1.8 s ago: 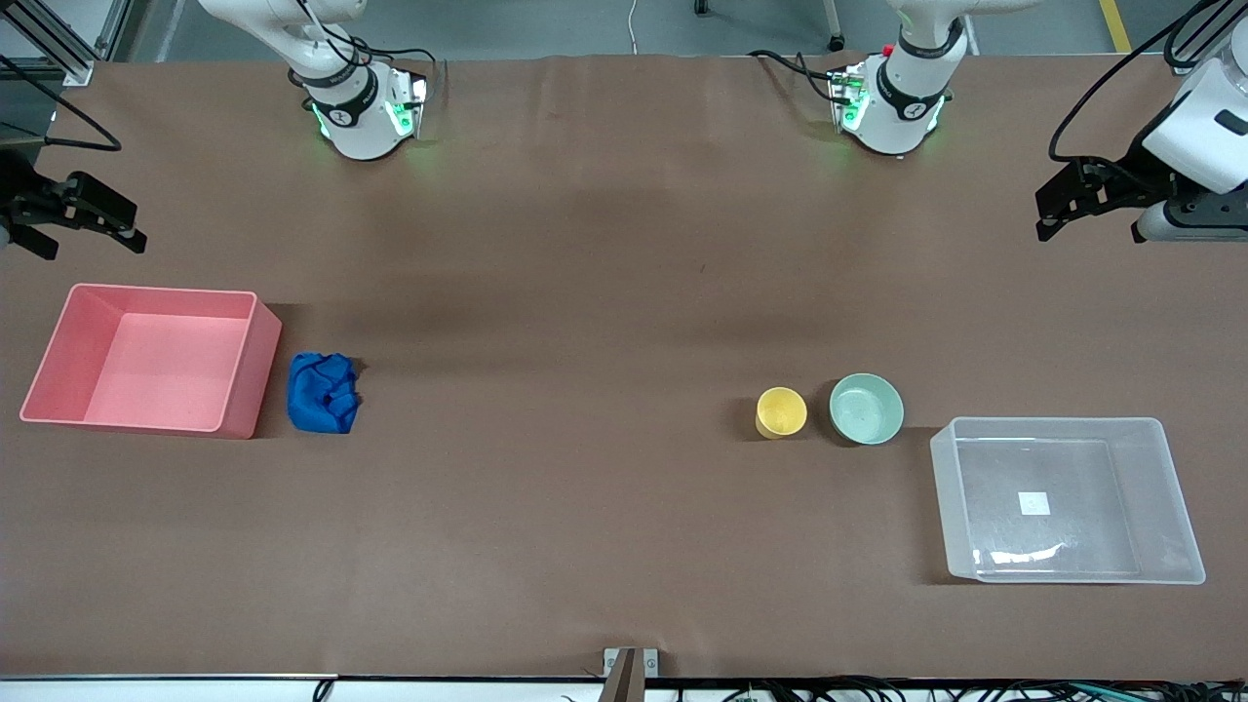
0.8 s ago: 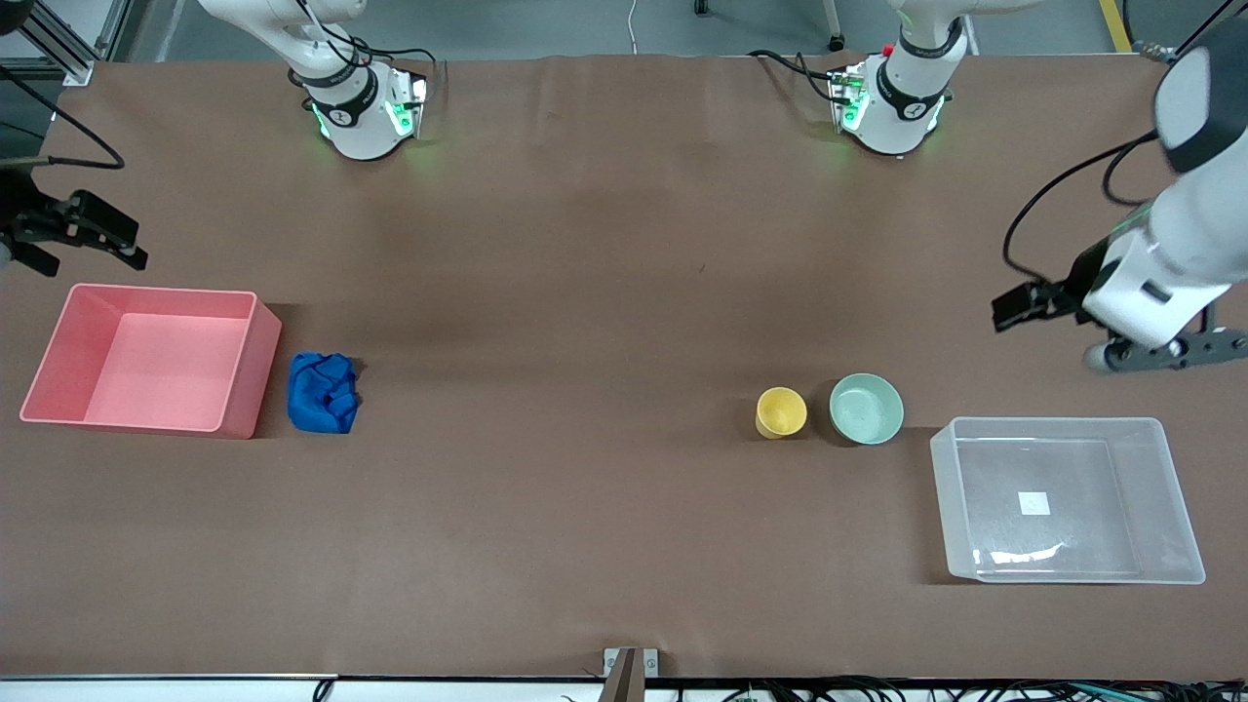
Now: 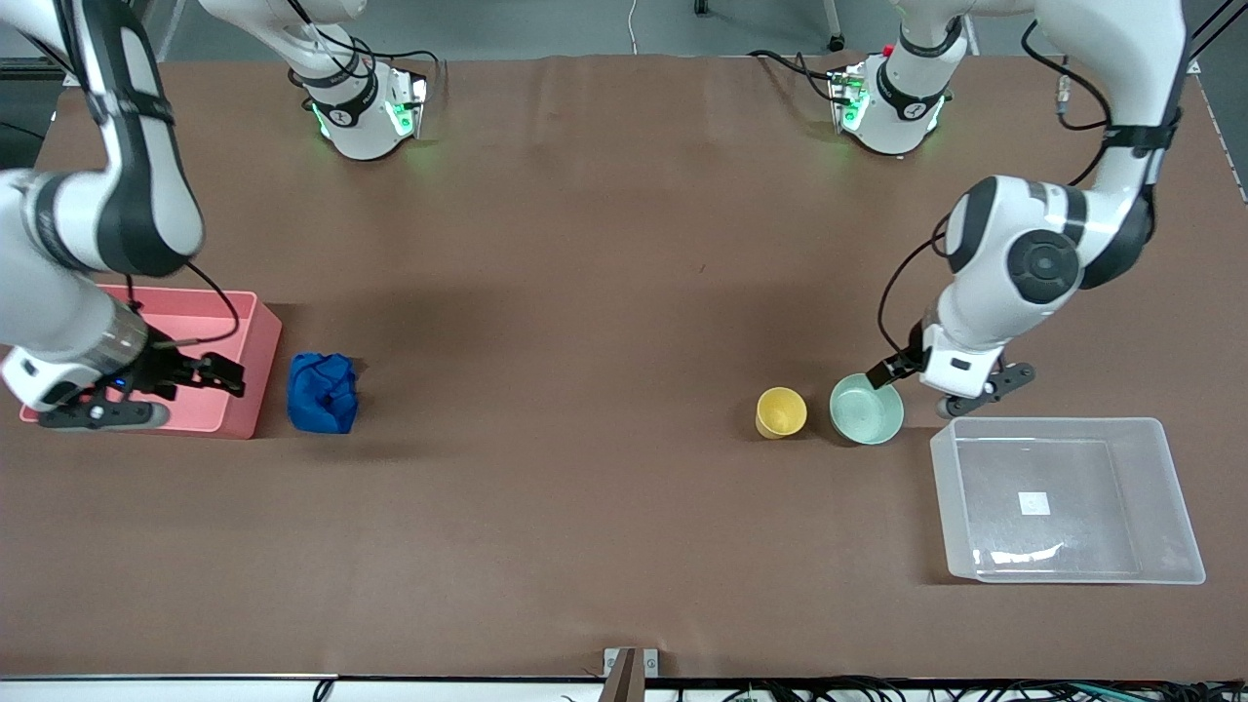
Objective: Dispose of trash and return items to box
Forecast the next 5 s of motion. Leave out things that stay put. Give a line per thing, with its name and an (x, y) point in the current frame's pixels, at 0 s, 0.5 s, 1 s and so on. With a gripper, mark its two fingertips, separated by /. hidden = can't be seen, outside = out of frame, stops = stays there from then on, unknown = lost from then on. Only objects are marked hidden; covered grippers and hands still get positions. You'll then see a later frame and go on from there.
crumpled blue cloth: (322, 392) (322, 392) (322, 392) (322, 392) (322, 392) (322, 392) (327, 390) (244, 362) (217, 364) (193, 367) (181, 371)
mint green bowl: (866, 408) (866, 408) (863, 411) (874, 418) (950, 434) (1025, 454) (1009, 475) (999, 476) stops
robot's left gripper: (877, 383)/(925, 359) (864, 399)/(903, 377) (868, 398)/(885, 388) (889, 406)/(890, 405) (977, 422)/(979, 421) (1059, 450)/(1061, 450) (1042, 475)/(1044, 475) (1023, 482)/(1050, 479) (978, 462)/(1039, 454) (839, 421)/(899, 407) (777, 419)/(832, 401)
robot's right gripper: (180, 394)/(242, 391) (236, 414)/(289, 413) (249, 418)/(300, 416) (247, 403)/(300, 401) (250, 398)/(302, 396) (284, 399)/(328, 396) (307, 397)/(314, 396) (220, 365)/(224, 365) (125, 340)/(128, 340) (138, 365)/(142, 365) (157, 372)/(161, 372)

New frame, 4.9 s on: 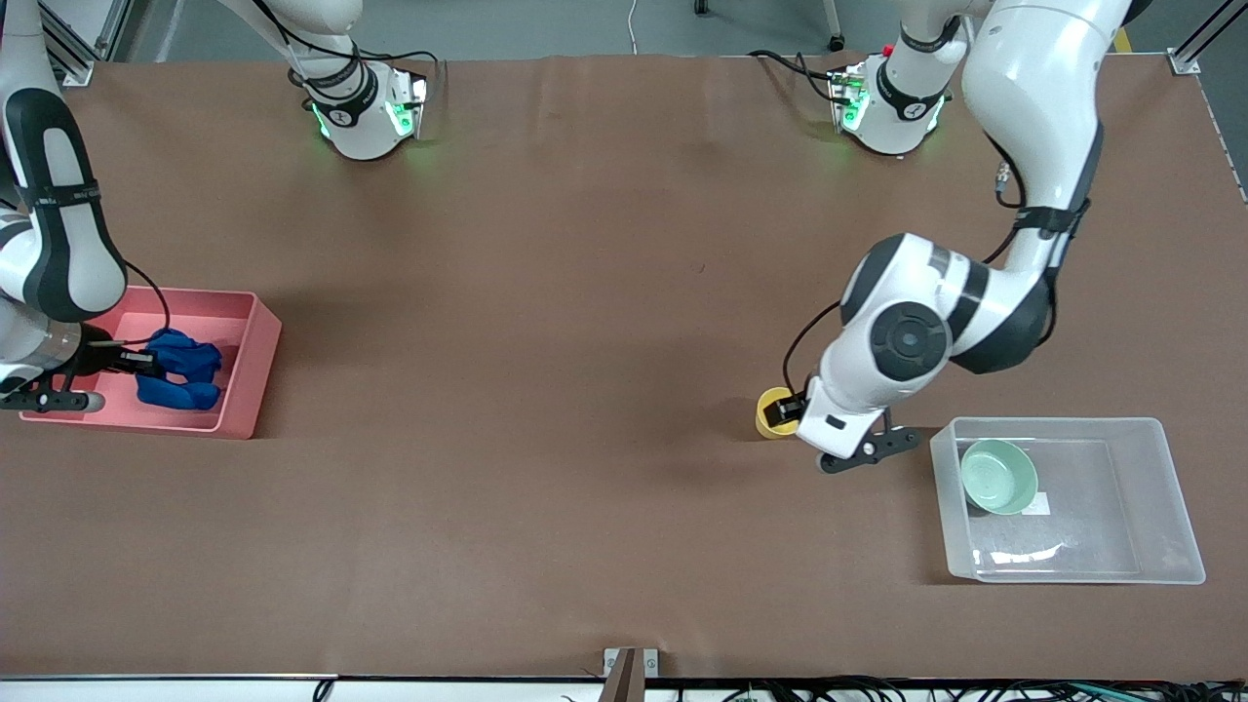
yellow cup: (780, 413) (780, 413) (780, 413) (778, 415) (779, 421) (818, 431) (880, 443) (943, 454) (1019, 452) (1087, 453) (1045, 476)
robot's left gripper: (780, 418)/(836, 400) (776, 421)/(829, 405) (777, 416)/(824, 402) (792, 411)/(803, 408) (796, 414)/(798, 414) (822, 430)/(824, 430) (877, 447)/(880, 446) (965, 454)/(968, 454) (1058, 457)/(1061, 458) (1117, 458)/(1120, 459) (1067, 481)/(1069, 481)
robot's right gripper: (156, 371)/(159, 371) (148, 375)/(170, 375) (68, 394)/(127, 395) (16, 368)/(85, 368) (5, 290)/(81, 294) (55, 206)/(137, 207) (83, 191)/(164, 192) (35, 185)/(123, 183) (46, 211)/(132, 208) (25, 206)/(115, 203) (8, 206)/(96, 204)

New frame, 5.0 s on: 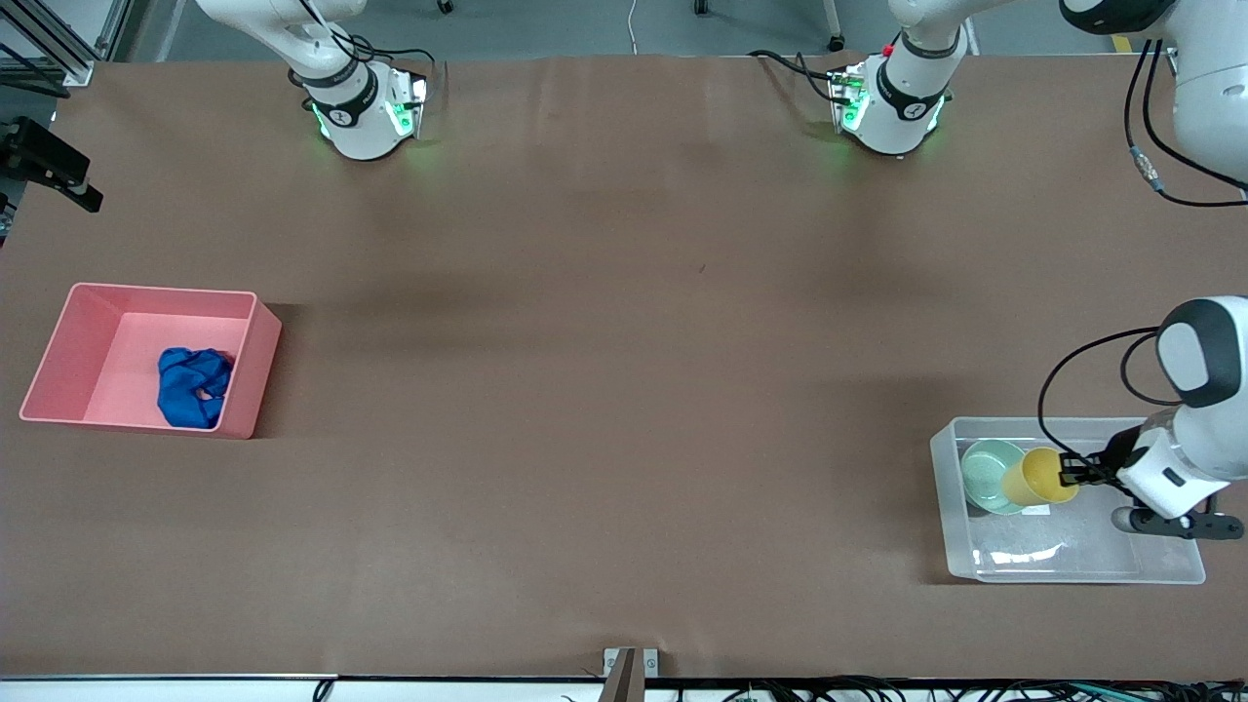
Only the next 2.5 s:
yellow cup: (1041, 478) (1024, 476) (1007, 475) stops
robot's left gripper: (1064, 481)/(1066, 482) (1028, 476)/(1032, 476) (1022, 481)/(1060, 484) (1101, 456)/(1179, 464) (1093, 379)/(1180, 385) (1077, 326)/(1166, 332)
robot's right gripper: (8, 206)/(96, 204) (26, 231)/(112, 228) (26, 240)/(112, 237) (33, 242)/(118, 239) stops

